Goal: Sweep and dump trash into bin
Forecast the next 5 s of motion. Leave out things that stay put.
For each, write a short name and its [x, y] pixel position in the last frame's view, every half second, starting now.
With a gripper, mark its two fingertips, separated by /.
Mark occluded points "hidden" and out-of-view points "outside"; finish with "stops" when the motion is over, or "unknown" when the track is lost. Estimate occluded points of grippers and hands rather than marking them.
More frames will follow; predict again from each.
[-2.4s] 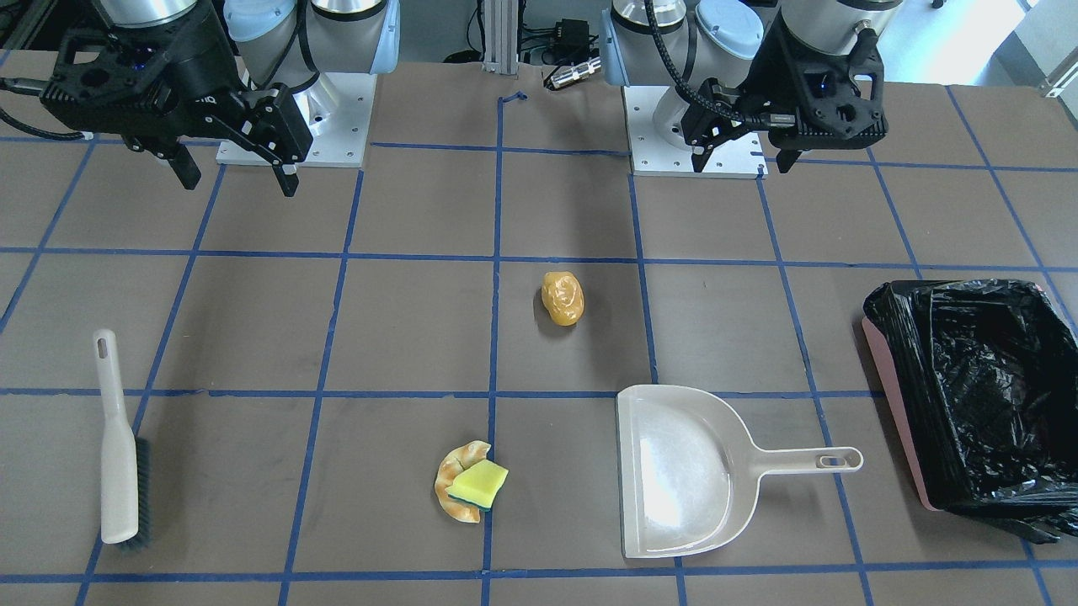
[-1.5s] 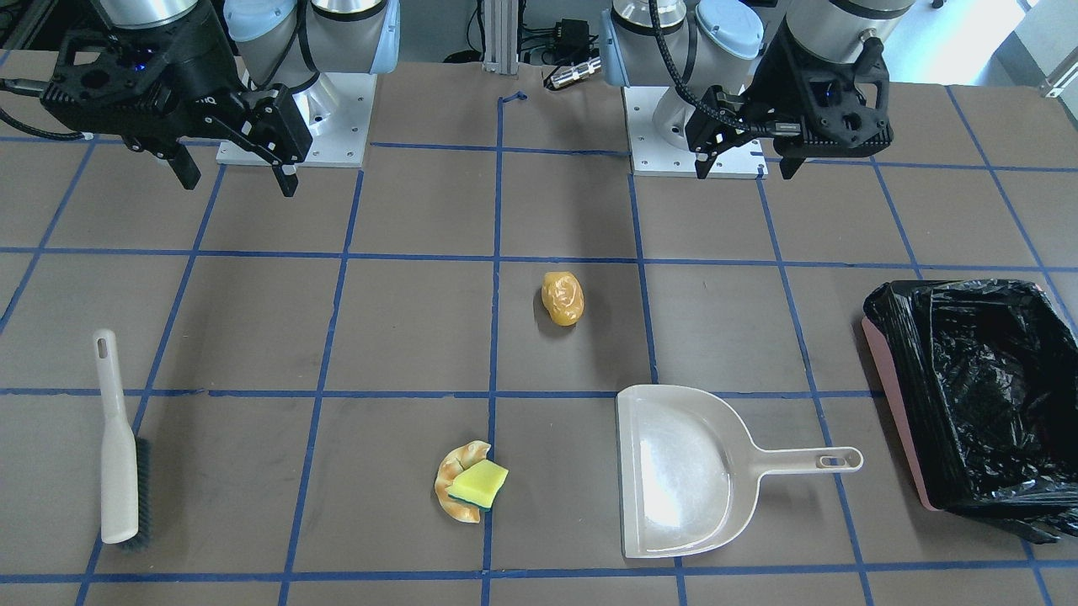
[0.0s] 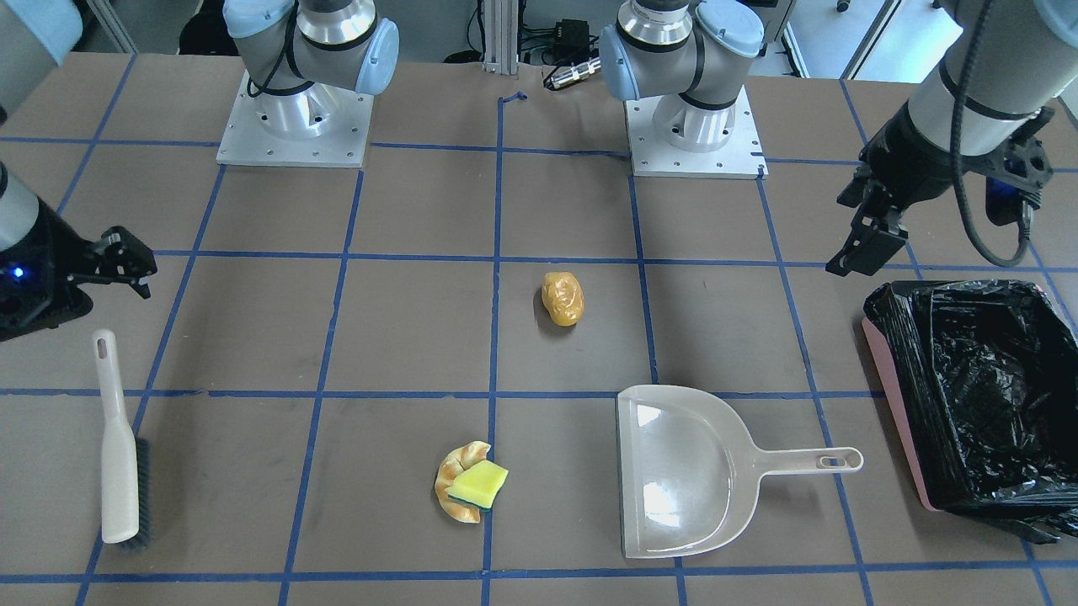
white hand brush: [121, 453] [121, 453] [125, 451] [136, 447] [146, 447] [155, 449] [164, 451] [221, 449] [307, 447] [392, 446] [471, 457]
beige dustpan: [701, 470] [701, 470] [701, 470] [701, 470] [698, 474] [694, 480] [690, 486] [673, 488] [647, 487] [625, 487] [623, 487]
curved croissant: [458, 480] [458, 480] [458, 480] [458, 480] [458, 480] [458, 480] [458, 480] [458, 480] [458, 480] [466, 482] [520, 494]
yellow-green sponge: [478, 483] [478, 483] [478, 483] [478, 483] [478, 483] [478, 483] [478, 483] [478, 483] [478, 483] [487, 485] [550, 498]
robot's left gripper: [844, 212]/[836, 274] [856, 307]/[867, 374] [835, 394]/[851, 461] [822, 428]/[840, 494] [816, 440]/[834, 506] [812, 454]/[823, 496] [813, 468]/[819, 493] [771, 473]/[775, 500] [749, 475]/[752, 501] [740, 476]/[742, 501] [736, 478]/[738, 504]
robot's right gripper: [140, 298]/[54, 324] [111, 354]/[37, 383] [138, 345]/[73, 371] [129, 351]/[89, 366] [116, 357]/[96, 364] [102, 353]/[81, 360] [131, 341]/[107, 347] [237, 328]/[213, 331] [322, 325]/[301, 324] [419, 335]/[400, 333] [480, 350]/[462, 348]

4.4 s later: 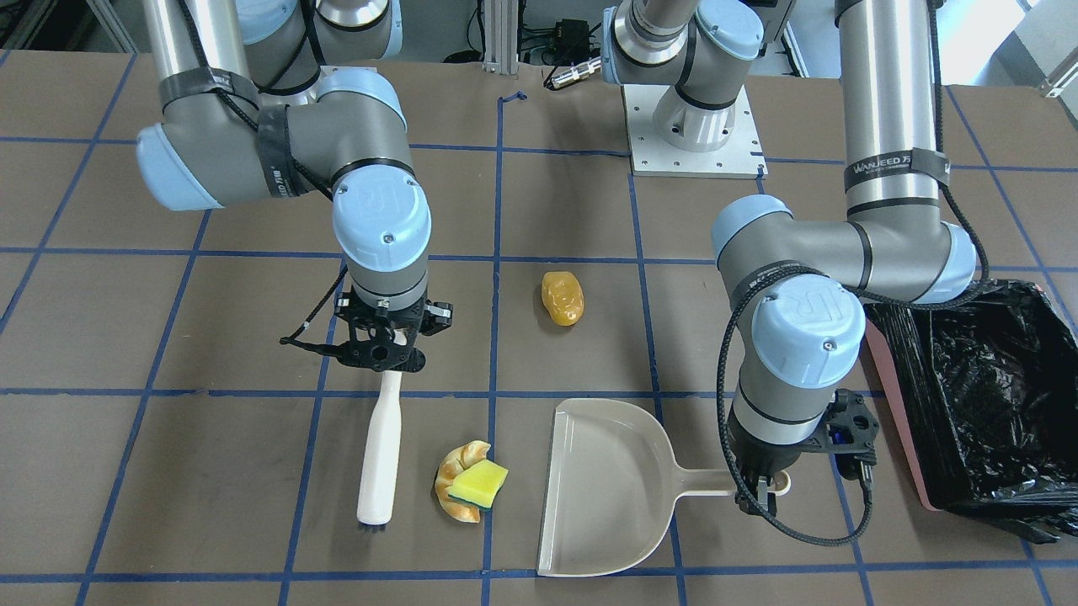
white hand brush: [381, 444] [460, 455] [540, 466] [560, 455] [520, 421] [482, 388] [467, 330] [452, 272] [446, 230] [463, 235] [496, 252]
beige dustpan: [625, 486] [623, 487] [621, 488] [622, 487] [626, 484] [630, 480] [637, 419] [645, 358] [649, 312] stops
curved croissant: [458, 480] [512, 493] [566, 505] [593, 510] [592, 507] [591, 502] [601, 440] [611, 378] [617, 332] stops
yellow-green sponge: [478, 483] [541, 497] [604, 510] [636, 515] [639, 513] [642, 509] [649, 445] [656, 381] [661, 334] stops
robot's left gripper: [741, 476]/[743, 501] [736, 478]/[738, 503] [737, 481]/[739, 506] [737, 481]/[738, 507] [734, 479]/[736, 505] [749, 472]/[751, 498] [790, 410]/[792, 433] [770, 331]/[771, 352] [750, 300]/[751, 319] [747, 307]/[748, 325] [747, 308]/[749, 326]
robot's right gripper: [407, 334]/[388, 332] [473, 346]/[455, 344] [546, 363]/[528, 363] [595, 355]/[577, 358] [578, 321]/[559, 323] [498, 267]/[478, 267] [448, 197]/[429, 192] [467, 152]/[451, 143] [502, 148]/[487, 139] [510, 155]/[495, 147] [543, 164]/[528, 157]

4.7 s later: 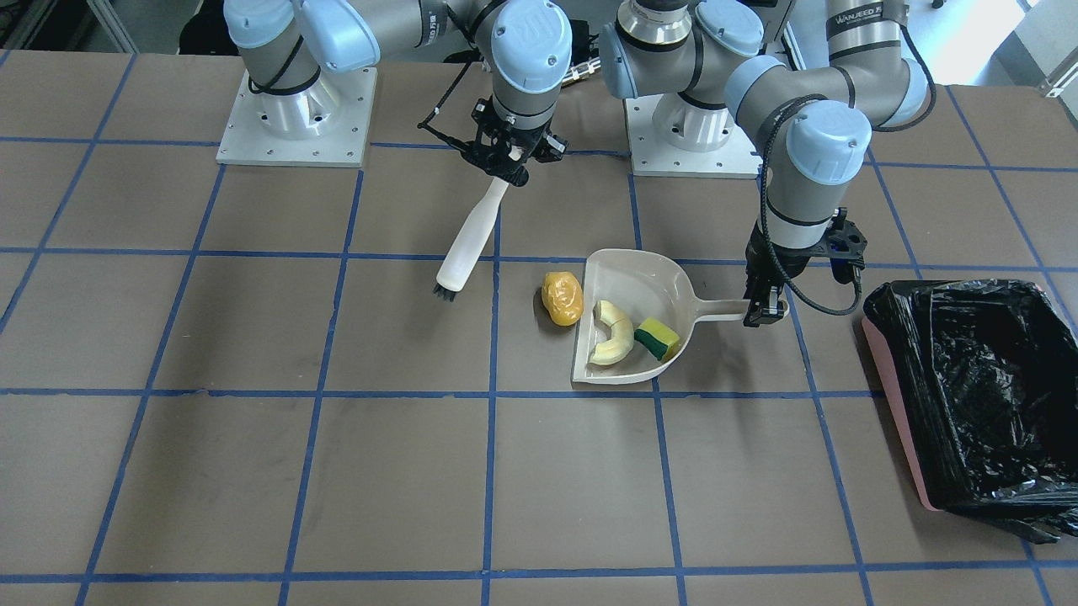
white hand brush: [470, 237] [514, 262] [557, 286] [601, 310] [527, 329] [446, 347] [366, 365] [239, 391] [107, 417] [108, 423] [114, 429]
beige dustpan: [645, 315] [646, 318] [647, 320] [648, 323] [652, 319] [656, 316] [660, 312] [752, 319] [852, 328] [921, 350] [988, 372]
orange-brown potato: [563, 298] [583, 294] [604, 290] [624, 286] [623, 280] [622, 273] [620, 267] [703, 273] [795, 281] [873, 303] [951, 326]
curved croissant: [613, 333] [621, 331] [629, 328] [636, 325] [642, 316] [647, 308] [653, 299] [742, 307] [839, 318] [915, 342] [990, 366]
yellow-green sponge: [657, 338] [661, 339] [665, 341] [669, 342] [671, 339] [673, 335] [675, 332] [772, 339] [878, 348] hidden hidden
robot's left gripper: [747, 308]/[748, 326] [748, 309]/[749, 326] [749, 310]/[750, 327] [751, 312]/[752, 330] [749, 312]/[751, 330] [746, 312]/[748, 330] [767, 305]/[769, 325] [862, 312]/[872, 334] [987, 302]/[1003, 324] outside outside
robot's right gripper: [524, 156]/[509, 148] [555, 174]/[541, 168] [590, 209]/[575, 205] [609, 222]/[593, 222] [595, 217]/[579, 217] [546, 199]/[529, 198] [421, 244]/[402, 242] [217, 300]/[195, 299] [143, 318]/[122, 318] [147, 329]/[128, 329] [157, 336]/[138, 337]

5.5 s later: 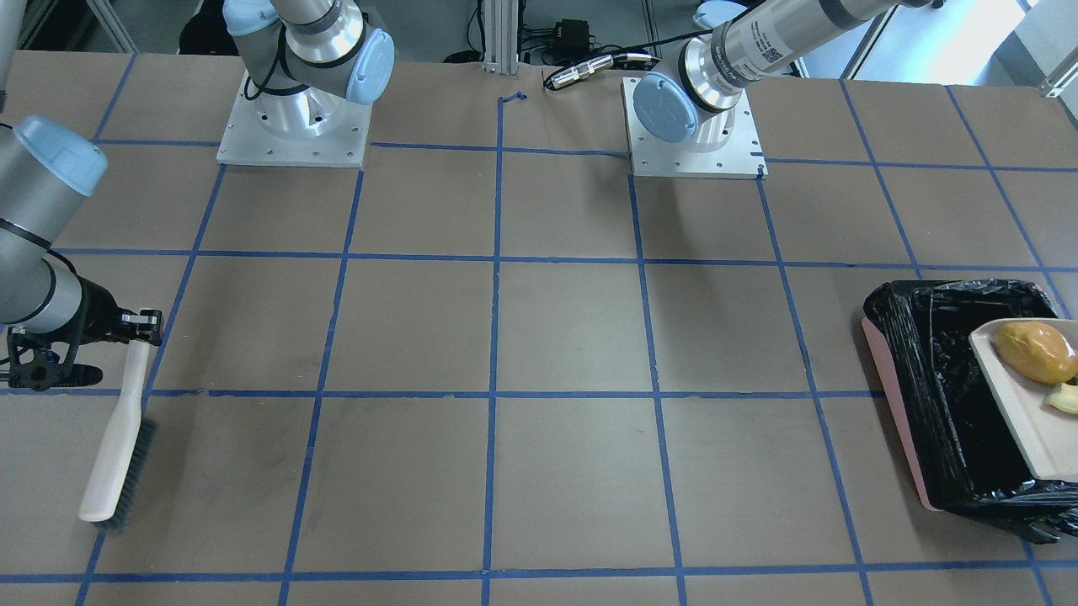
beige dustpan: [1061, 396] [1069, 404] [1066, 409] [1062, 413] [1063, 416] [1059, 416] [1055, 411] [985, 415] [878, 425] [779, 445] [715, 475]
orange-brown potato: [1034, 350] [1042, 360] hidden hidden hidden [935, 350] [935, 350] [935, 350] [935, 350] [935, 350] hidden
curved croissant: [1071, 392] [1070, 398] [1056, 388] [1024, 380] [980, 386] [948, 391] [948, 391] [948, 391] [948, 391] [948, 391] hidden
robot's left gripper: outside outside outside outside outside outside outside outside [1057, 415]/[1068, 440] [891, 435]/[899, 461] [831, 465]/[838, 490]
robot's right gripper: [158, 339]/[139, 339] [156, 346]/[114, 347] [89, 341]/[11, 340] [40, 228]/outside [222, 161]/[121, 156] [298, 172]/[205, 168] stops

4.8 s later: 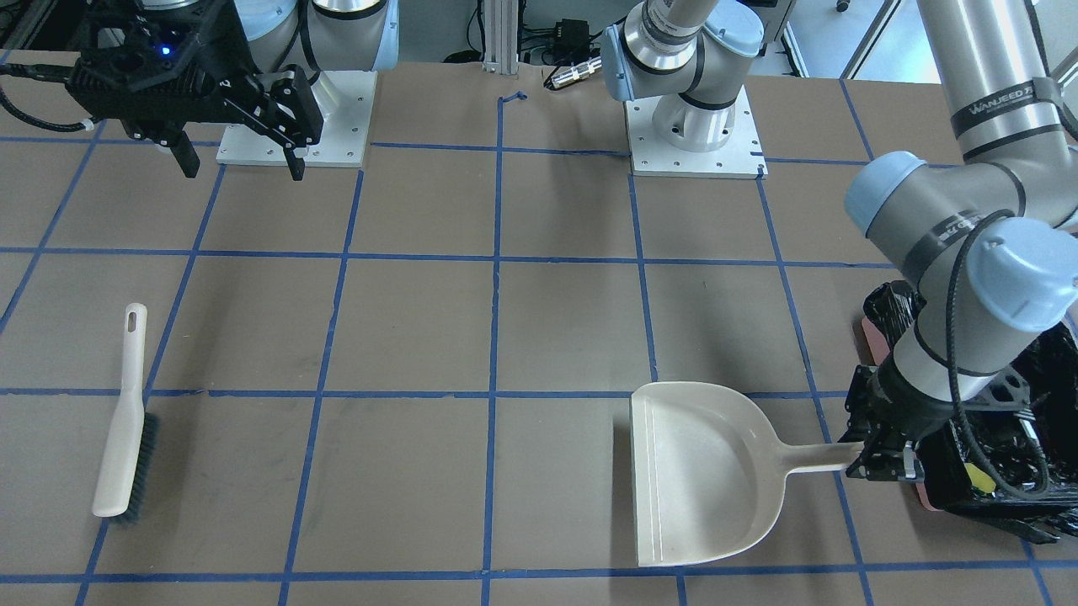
beige dustpan: [718, 470] [711, 488] [704, 504] [699, 488] [696, 477] stops
robot's left gripper: [838, 455]/[845, 480] [827, 480]/[836, 505] [823, 473]/[832, 497] [815, 454]/[823, 478] [813, 459]/[820, 483] [810, 461]/[816, 485] [811, 456]/[817, 481] [815, 448]/[824, 496] [813, 444]/[797, 487] [747, 405]/[688, 424] [762, 316]/[690, 323]

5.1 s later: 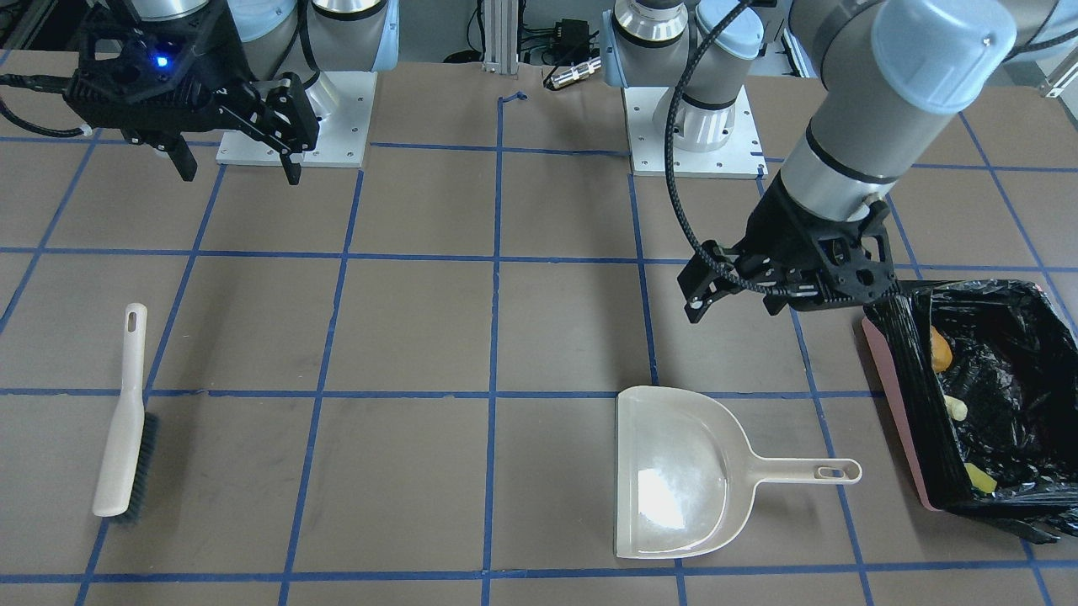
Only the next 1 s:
robot's left gripper: [769, 294]/[696, 301] [799, 225]/[719, 227] [798, 215]/[717, 217]

